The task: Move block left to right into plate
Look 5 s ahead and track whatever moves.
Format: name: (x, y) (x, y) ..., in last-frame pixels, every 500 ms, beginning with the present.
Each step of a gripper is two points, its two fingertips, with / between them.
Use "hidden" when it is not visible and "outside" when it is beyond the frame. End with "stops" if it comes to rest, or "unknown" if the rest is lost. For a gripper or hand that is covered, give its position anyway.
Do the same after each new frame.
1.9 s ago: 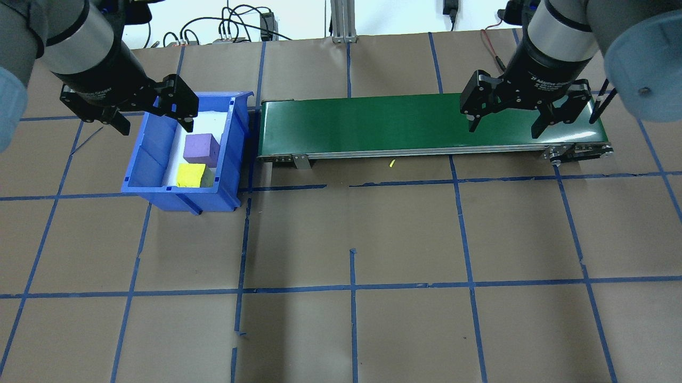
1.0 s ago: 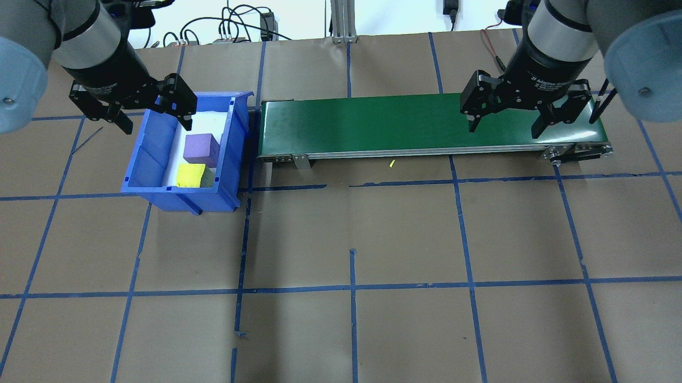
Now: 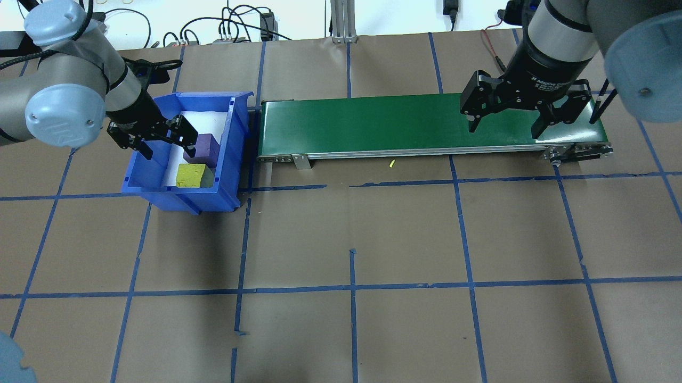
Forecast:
yellow block: (194, 177) (194, 177) (194, 177) (194, 177) (197, 155) (214, 133) (254, 120) (285, 120) (295, 125) (310, 122) (324, 121)
robot's left gripper: (153, 154)/(193, 152) (156, 169)/(194, 165) (166, 179)/(203, 175) (192, 187)/(201, 186) (194, 168)/(201, 167) (194, 128)/(202, 128) (250, 120)/(258, 119) (279, 120)/(302, 119) (277, 120)/(314, 120) (243, 106)/(283, 105) (182, 112)/(221, 110)

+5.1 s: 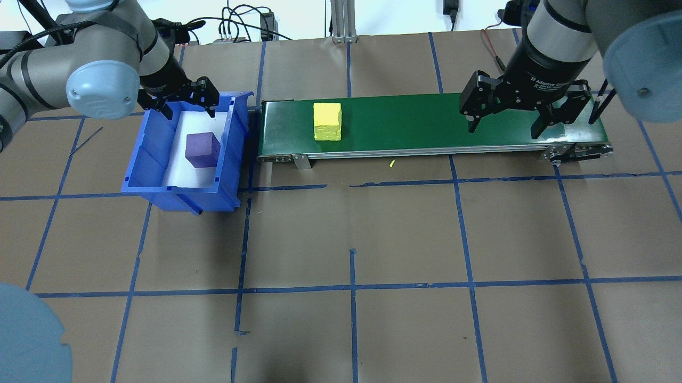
yellow block: (327, 121) (342, 121) (357, 120) (371, 120) (385, 119) (400, 118) (414, 118) (428, 117) (443, 117) (457, 116) (470, 116)
purple block: (201, 150) (201, 150) (201, 150) (201, 150) (194, 142) (180, 121) (226, 112) (266, 117) (283, 125) (293, 130) (306, 128)
robot's left gripper: (173, 117)/(212, 115) (169, 143)/(205, 139) (180, 150)/(213, 144) (194, 154)/(209, 152) (191, 145)/(199, 144) (176, 123)/(186, 122) (223, 112)/(233, 111) (266, 117)/(277, 116) (266, 125)/(298, 123) (266, 121)/(305, 118) (228, 114)/(273, 109)
robot's right gripper: (473, 128)/(531, 134) (473, 128)/(531, 134) (473, 128)/(531, 134) (473, 128)/(531, 135) (472, 129)/(531, 135) (473, 129)/(531, 135) (473, 129)/(531, 135) (472, 129)/(531, 135) (474, 128)/(532, 134) (484, 118)/(543, 125) (502, 118)/(560, 127)

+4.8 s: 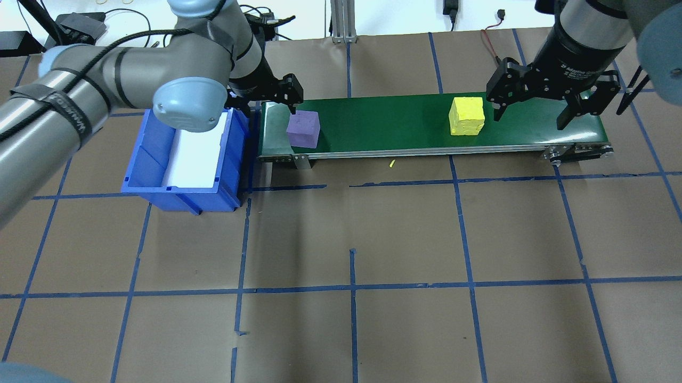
yellow block: (467, 116) (478, 115) (494, 115) (509, 114) (523, 114) (529, 115) (530, 116) (599, 114) (671, 145) hidden hidden
purple block: (303, 129) (315, 128) (331, 127) (344, 127) (358, 126) (372, 126) (378, 126) (398, 125) (413, 123) (430, 122) (444, 122)
robot's left gripper: (250, 114)/(292, 110) (168, 121)/(218, 115) (118, 131)/(175, 128) (120, 138)/(176, 138) (126, 137)/(182, 136) (122, 126)/(178, 125) (118, 124)/(176, 123) (125, 126)/(181, 124) (129, 125)/(186, 122) (130, 129)/(187, 123) (131, 131)/(188, 124)
robot's right gripper: (498, 117)/(557, 125) (503, 123)/(560, 130) (522, 108)/(572, 111) (529, 90)/(567, 97) (514, 93)/(545, 103) (512, 105)/(536, 111) (527, 117)/(546, 119) (598, 113)/(620, 113) outside outside outside

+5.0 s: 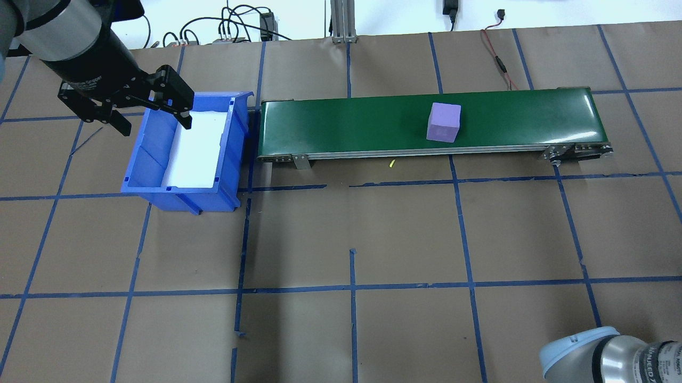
purple block: (443, 122) (459, 121) (470, 121) (488, 120) (498, 120) (516, 120) (530, 119) (539, 119) (553, 119) (643, 136) hidden
robot's right gripper: outside outside outside outside (617, 124)/(659, 127) (548, 106)/(583, 119) (530, 106)/(561, 120) (523, 107)/(549, 120) (537, 116)/(556, 124) (622, 132)/(646, 133) outside

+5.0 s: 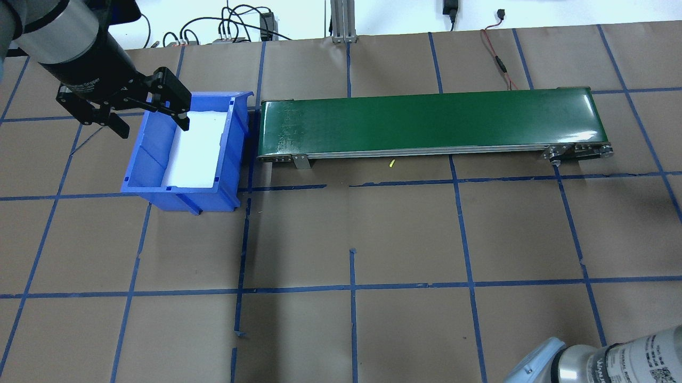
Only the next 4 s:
robot's right gripper: outside outside outside outside outside outside outside (518, 81)/(577, 90) (483, 89)/(544, 97)

